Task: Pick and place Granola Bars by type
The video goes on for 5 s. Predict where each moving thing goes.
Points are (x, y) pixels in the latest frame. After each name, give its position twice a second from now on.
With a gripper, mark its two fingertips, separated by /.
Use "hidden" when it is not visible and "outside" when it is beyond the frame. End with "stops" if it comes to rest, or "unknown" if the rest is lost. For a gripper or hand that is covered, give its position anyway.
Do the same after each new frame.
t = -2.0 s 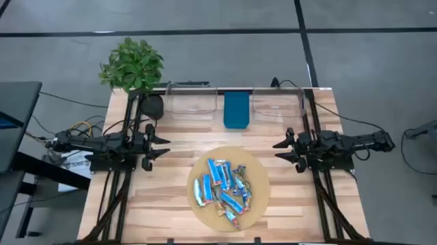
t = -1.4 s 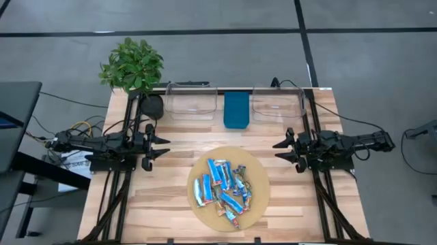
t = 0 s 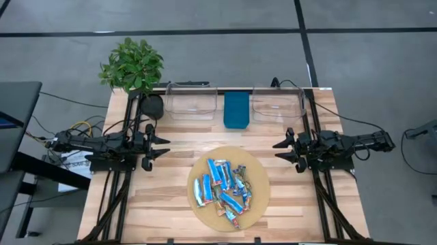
light blue granola bar: (199, 193) (199, 193) (199, 193) (199, 193) (199, 193) (199, 194) (197, 194) (202, 177) (198, 126) (192, 99) (194, 106)
robot's left gripper: (171, 143)/(171, 150) (171, 146)/(169, 148) (172, 136)/(171, 137) (194, 166)/(199, 167) (191, 183)/(197, 184) (193, 186)/(199, 187) (196, 189)/(199, 190) (202, 173)/(204, 174) (201, 106)/(204, 106) (193, 89)/(196, 90) (192, 89)/(200, 93)
robot's right gripper: (274, 155)/(272, 148) (274, 155)/(272, 148) (274, 154)/(272, 147) (284, 143)/(280, 139) (284, 143)/(280, 140) (284, 144)/(279, 140) (284, 144)/(279, 140) (284, 143)/(279, 140) (283, 144)/(278, 141) (282, 144)/(278, 141) (277, 147)/(275, 142)

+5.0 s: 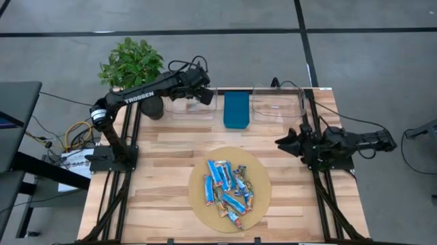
blue and gold granola bar: (248, 195) (248, 195) (248, 195) (248, 195) (246, 195) (243, 194) (239, 193) (237, 187) (232, 172) (225, 161) (219, 155)
robot's left gripper: (192, 89)/(200, 93) (211, 125)/(218, 132) (211, 149)/(216, 158) (207, 166)/(209, 176) (197, 164)/(199, 174) (196, 166)/(198, 176) (196, 166)/(198, 176) (197, 164)/(200, 174) (208, 153)/(212, 160) (214, 143)/(218, 148) (217, 141)/(221, 145)
robot's right gripper: (277, 147)/(275, 142) (273, 150)/(274, 144) (268, 174)/(271, 169) (257, 191)/(262, 188) (250, 198)/(255, 195) (247, 202)/(252, 198) (242, 198)/(244, 197) (239, 196)/(239, 196) (228, 169)/(228, 169) (223, 158)/(223, 158) (220, 161)/(220, 161)

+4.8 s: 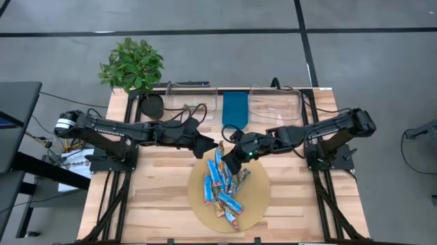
blue and gold granola bar: (220, 154) (219, 155) (218, 155) (216, 155) (212, 152) hidden (190, 105) hidden hidden (195, 109) (195, 109)
robot's left gripper: (215, 140)/(219, 145) (218, 141)/(223, 146) (219, 141)/(220, 143) (219, 142)/(219, 142) (207, 120)/(207, 120) (192, 78)/(193, 78) (186, 80)/(190, 83) (207, 107)/(210, 111) (207, 158)/(209, 162) (203, 180)/(206, 183) (218, 203)/(222, 202)
robot's right gripper: (222, 159)/(222, 159) (220, 159)/(220, 159) (219, 157)/(219, 157) (219, 157)/(219, 157) (223, 157)/(227, 152) (229, 156)/(232, 151) (237, 135)/(241, 129) (240, 137)/(243, 132) (242, 160)/(244, 155) (248, 174)/(249, 168) (252, 173)/(253, 167)

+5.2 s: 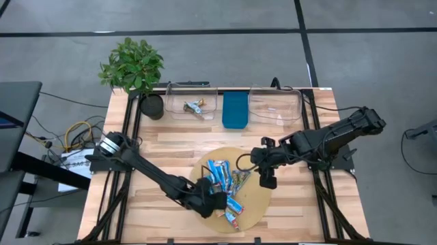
gold granola bar: (218, 203) hidden hidden hidden hidden hidden (208, 137) (198, 91) (195, 87) hidden (198, 102)
blue granola bar: (214, 173) (214, 173) (214, 173) (214, 171) (214, 169) (212, 164) (208, 159) (210, 170) stops
robot's left gripper: (215, 204)/(220, 204) (215, 208)/(219, 207) (212, 207)/(217, 207) (212, 207)/(213, 207) (215, 204)/(215, 204) (223, 187)/(223, 187) (213, 147)/(213, 147) (202, 103)/(202, 103) (195, 101)/(195, 101) (192, 99)/(195, 101) (210, 101)/(214, 105)
robot's right gripper: (255, 171)/(255, 164) (257, 171)/(257, 165) (257, 171)/(257, 165) (256, 172)/(256, 165) (255, 171)/(256, 165) (246, 153)/(248, 148) (245, 144)/(247, 139) (243, 141)/(245, 136) (250, 113)/(254, 109) (250, 111)/(255, 107) (249, 116)/(253, 111)

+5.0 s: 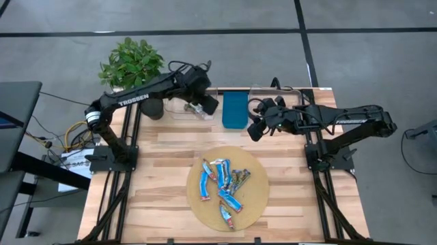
blue granola bar: (221, 176) (221, 176) (221, 176) (221, 176) (221, 177) (221, 177) (221, 171) (217, 141) (214, 125) (212, 127) (210, 128)
robot's left gripper: (210, 101)/(214, 105) (228, 136)/(230, 142) (208, 153)/(208, 156) (190, 155)/(190, 156) (187, 156)/(187, 157) (186, 156)/(186, 157) (187, 151)/(187, 152) (190, 138)/(192, 143) (203, 123)/(207, 127) (207, 117)/(210, 121) (209, 118)/(209, 119)
robot's right gripper: (249, 116)/(253, 111) (247, 140)/(251, 134) (233, 165)/(240, 158) (214, 170)/(221, 164) (216, 172)/(223, 167) (218, 176)/(224, 172) (220, 173)/(221, 172) (220, 136)/(221, 135) (210, 128)/(211, 127) (209, 131)/(210, 130) (209, 131)/(210, 130)

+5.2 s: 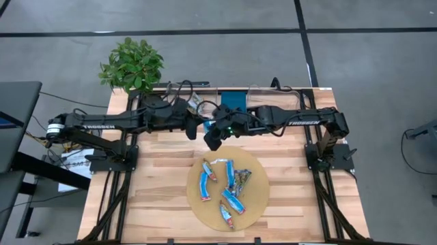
blue granola bar: (208, 128) (194, 111) hidden hidden hidden (198, 112) stops
robot's left gripper: (207, 117)/(207, 118) (192, 101)/(192, 101) (187, 85)/(189, 86) (194, 90)/(198, 94) (217, 121)/(217, 126) (210, 159)/(209, 164) (209, 165)/(209, 170) (205, 160)/(206, 165) stops
robot's right gripper: (209, 128)/(212, 126) (219, 124)/(224, 118) (222, 120)/(227, 114) (222, 121)/(227, 115) (238, 151)/(242, 145) (242, 173)/(247, 168) (251, 187)/(253, 184) (243, 181)/(246, 181) (237, 185)/(240, 184) (234, 182)/(238, 182) (232, 179)/(236, 179)

